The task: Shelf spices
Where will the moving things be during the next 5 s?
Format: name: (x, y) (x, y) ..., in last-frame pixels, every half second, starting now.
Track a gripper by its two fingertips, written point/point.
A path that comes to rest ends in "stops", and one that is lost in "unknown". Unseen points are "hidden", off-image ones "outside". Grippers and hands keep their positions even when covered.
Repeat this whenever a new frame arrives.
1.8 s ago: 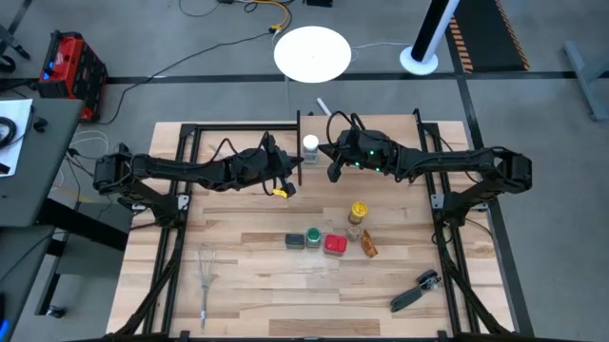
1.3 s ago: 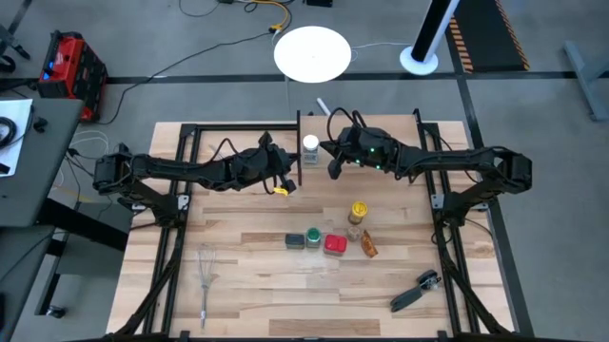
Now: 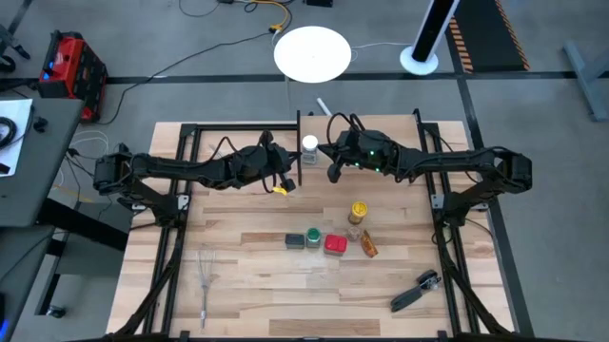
robot's left gripper: (301, 153)/(301, 153) (302, 152)/(302, 152) (302, 152)/(302, 152) (301, 152)/(301, 152) (297, 153)/(297, 153) (287, 195)/(287, 195) (282, 223)/(282, 223) (283, 214)/(283, 214) stops
robot's right gripper: (319, 147)/(319, 146) (319, 146)/(319, 146) (318, 148)/(318, 148) (318, 148)/(318, 148) (322, 148)/(323, 148) (333, 174)/(333, 173) (336, 224)/(335, 223) (321, 242)/(320, 225) (312, 248)/(312, 226) stops

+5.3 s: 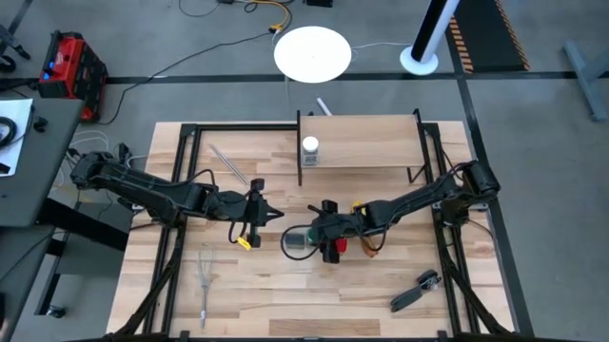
green-capped spice jar: (313, 238) (313, 237) (325, 219) (335, 186) (338, 158) (332, 153) stops
robot's left gripper: (284, 214)/(284, 214) (284, 214)/(284, 214) (284, 214)/(284, 214) (284, 214)/(284, 214) (285, 214)/(285, 214) (289, 206)/(289, 206) (289, 204)/(289, 204) (289, 204)/(289, 204) (288, 205)/(288, 205) (282, 216)/(282, 216) (279, 225)/(277, 232)
robot's right gripper: (310, 245)/(310, 227) (312, 242)/(312, 231) (323, 229)/(323, 216) (333, 182)/(333, 169) (334, 165)/(334, 152) (330, 158)/(330, 146) (328, 157)/(327, 145) (327, 152)/(326, 135) (329, 146)/(329, 129) (344, 173)/(345, 156) (354, 177)/(358, 158)

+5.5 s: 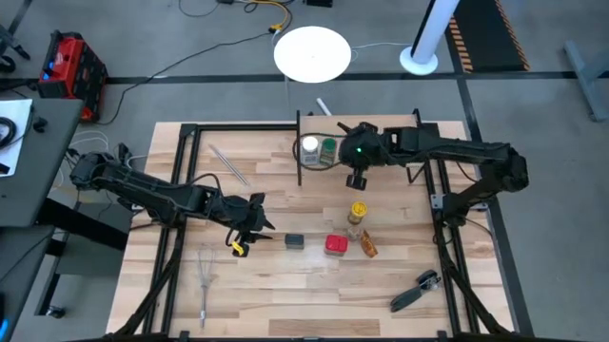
robot's right gripper: (345, 159)/(346, 158) (337, 153)/(337, 152) (336, 147)/(336, 146) (332, 132)/(332, 132) (330, 131)/(330, 131) (322, 150)/(322, 149) (328, 149)/(328, 148) (334, 126)/(334, 125) (328, 133)/(329, 132) (328, 138)/(328, 138) (331, 124)/(331, 124)

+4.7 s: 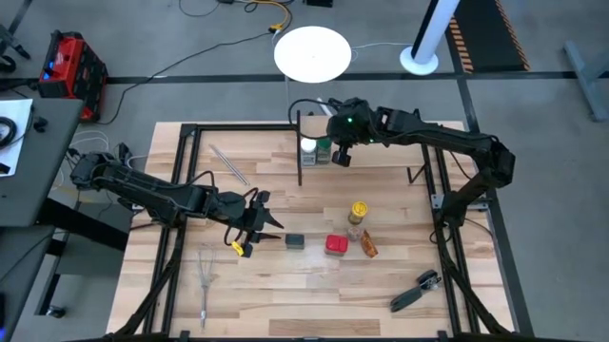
robot's right gripper: (330, 136)/(330, 135) (326, 133)/(326, 132) (324, 140)/(324, 140) (325, 144)/(325, 143) (323, 142)/(323, 142) (323, 144)/(323, 144) (324, 146)/(324, 146) (323, 147)/(323, 147) (322, 158)/(322, 157) (326, 153)/(326, 153) (327, 152)/(328, 152)

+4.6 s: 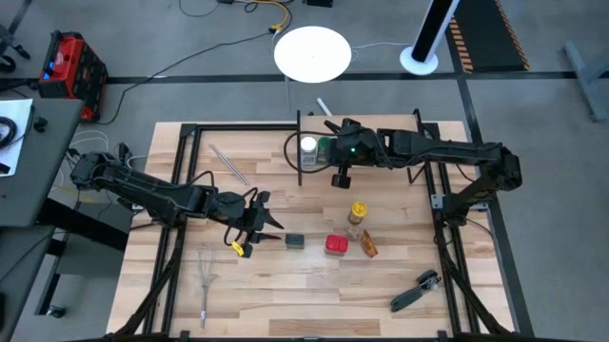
black-lidded spice tin: (295, 241) (295, 241) (295, 241) (295, 241) (295, 241) (295, 241) (295, 242) (295, 245) (296, 246) (302, 232) (309, 220)
robot's left gripper: (283, 229)/(281, 238) (283, 229)/(281, 238) (283, 229)/(281, 238) (278, 237)/(275, 245) (278, 228)/(275, 244) (288, 233)/(284, 249) (294, 234)/(290, 249) (299, 239)/(294, 252) (296, 246)/(293, 252) (300, 222)/(298, 230) (302, 216)/(301, 223)
robot's right gripper: (326, 153)/(326, 153) (328, 151)/(328, 151) (328, 153)/(328, 153) (333, 170)/(333, 170) (377, 180)/(377, 180) (385, 188)/(386, 188) (385, 192)/(386, 191) (383, 193)/(383, 192) (376, 194)/(377, 193) (355, 207)/(355, 206) (330, 220)/(331, 212)

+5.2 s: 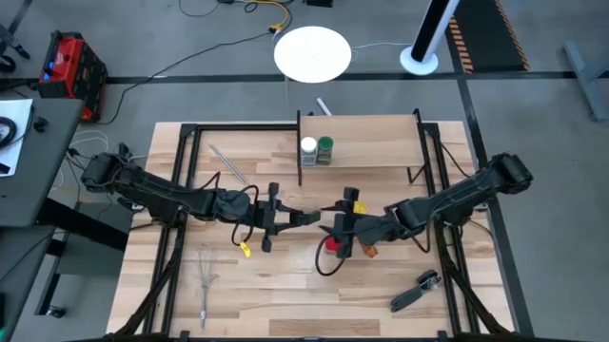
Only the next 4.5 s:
black-lidded spice tin: (310, 219) (311, 217) (313, 217) (314, 213) (314, 206) (334, 196) (357, 175) (354, 161) (348, 156) (344, 154)
robot's left gripper: (302, 215)/(301, 223) (303, 213)/(303, 221) (303, 214)/(303, 222) (303, 214)/(303, 222) (304, 211)/(302, 227) (293, 226)/(289, 243) (290, 224)/(287, 242) (291, 218)/(289, 236) (291, 210)/(290, 228) (293, 194)/(294, 211)
robot's right gripper: (319, 226)/(322, 210) (309, 226)/(311, 205) (307, 225)/(309, 204) (307, 221)/(308, 208) (309, 218)/(310, 209) (341, 200)/(342, 191) (362, 175)/(362, 166) (357, 160)/(356, 153) (351, 156)/(350, 149) (347, 156)/(345, 150)

